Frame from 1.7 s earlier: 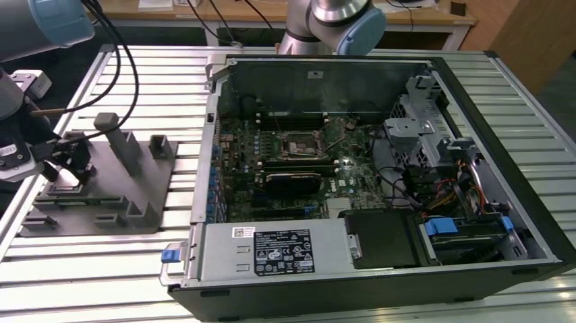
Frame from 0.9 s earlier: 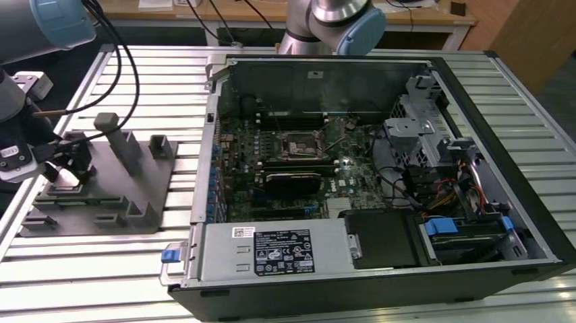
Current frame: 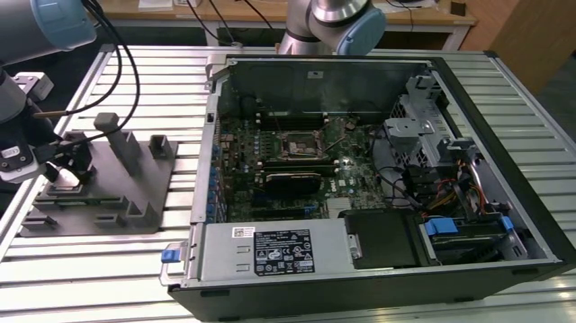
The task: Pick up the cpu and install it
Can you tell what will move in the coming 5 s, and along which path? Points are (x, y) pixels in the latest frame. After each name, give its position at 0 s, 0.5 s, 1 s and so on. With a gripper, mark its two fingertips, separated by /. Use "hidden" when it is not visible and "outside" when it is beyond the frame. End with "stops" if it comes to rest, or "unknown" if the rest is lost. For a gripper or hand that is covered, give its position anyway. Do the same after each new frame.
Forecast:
square silver cpu: (67, 179) (67, 179) (66, 179) (65, 177) (63, 175) (59, 171) (55, 167) (50, 162) (46, 158) (41, 154) (38, 150)
gripper: (86, 178)/(59, 178) (85, 178)/(61, 178) (85, 178)/(61, 178) (84, 176)/(59, 176) (81, 173)/(56, 173) (78, 170)/(53, 170) (75, 166)/(49, 166) (71, 161)/(45, 161) (68, 157)/(41, 157) (64, 153)/(37, 153) (60, 149)/(33, 149)

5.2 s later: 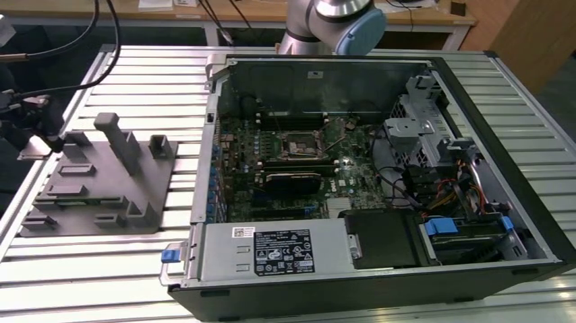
square silver cpu: (36, 148) (32, 144) (28, 140) (24, 135) (20, 131) (16, 126) (12, 121) (7, 114) (4, 110) hidden hidden
gripper: (59, 147)/(31, 147) (56, 143)/(27, 143) (53, 139)/(24, 139) (49, 135)/(20, 135) (46, 131)/(16, 130) (42, 126)/(12, 126) (38, 120)/(7, 120) (34, 115)/(2, 115) (28, 108)/outside (20, 98)/outside (11, 87)/outside

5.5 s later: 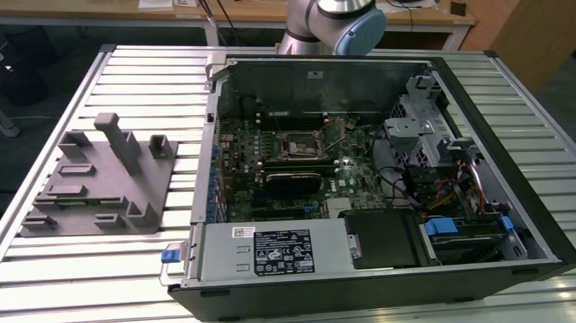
square silver cpu: hidden hidden hidden (0, 78) (4, 78) (16, 77) (36, 77) (48, 77) (59, 76) (70, 75) (81, 74)
gripper: (6, 80)/outside (6, 80)/outside (10, 80)/outside (19, 79)/outside (30, 79)/outside (52, 78)/(17, 78) (64, 78)/(29, 78) (74, 78)/(40, 78) (85, 77)/(50, 77) (95, 77)/(61, 77) (105, 77)/(71, 76)

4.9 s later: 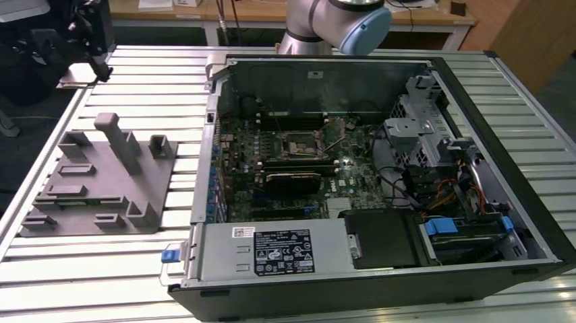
square silver cpu: (78, 74) (90, 74) (102, 73) (112, 73) (122, 72) (133, 72) (146, 71) (160, 71) (172, 71) (184, 70) (200, 69)
gripper: (103, 77)/(69, 77) (113, 76)/(79, 76) (123, 76)/(89, 76) (133, 76)/(100, 76) (145, 75)/(111, 75) (156, 75)/(123, 75) (168, 74)/(135, 74) (180, 74)/(147, 74) (192, 73)/(160, 73) (205, 73)/(173, 73) (218, 72)/(186, 72)

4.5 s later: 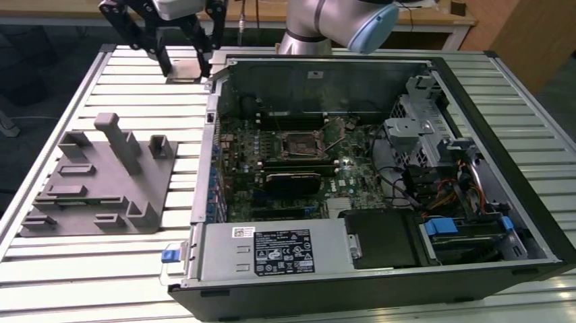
square silver cpu: (184, 70) (200, 69) (214, 69) (225, 68) (236, 68) (249, 72) (260, 76) (271, 81) (284, 86) (294, 91) (303, 95)
gripper: (205, 73)/(173, 73) (218, 72)/(186, 72) (232, 72)/(200, 72) (242, 71)/(210, 71) (254, 72)/(222, 72) (266, 75)/(235, 75) (277, 79)/(246, 79) (287, 84)/(257, 84) (297, 89)/(268, 89) (307, 93)/(278, 93) (316, 98)/(288, 98)

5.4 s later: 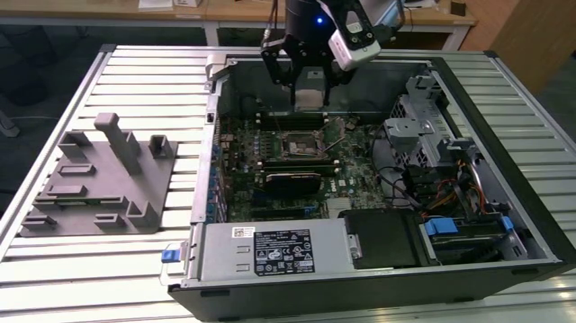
square silver cpu: (309, 100) (310, 103) (310, 107) (309, 109) (308, 112) (307, 114) (306, 116) stops
gripper: (322, 101)/(294, 101) (323, 106)/(296, 106) (322, 109)/(295, 109) (321, 112)/(295, 112) (320, 114)/(294, 114) (319, 115)/(294, 116) (318, 117)/(293, 117) stops

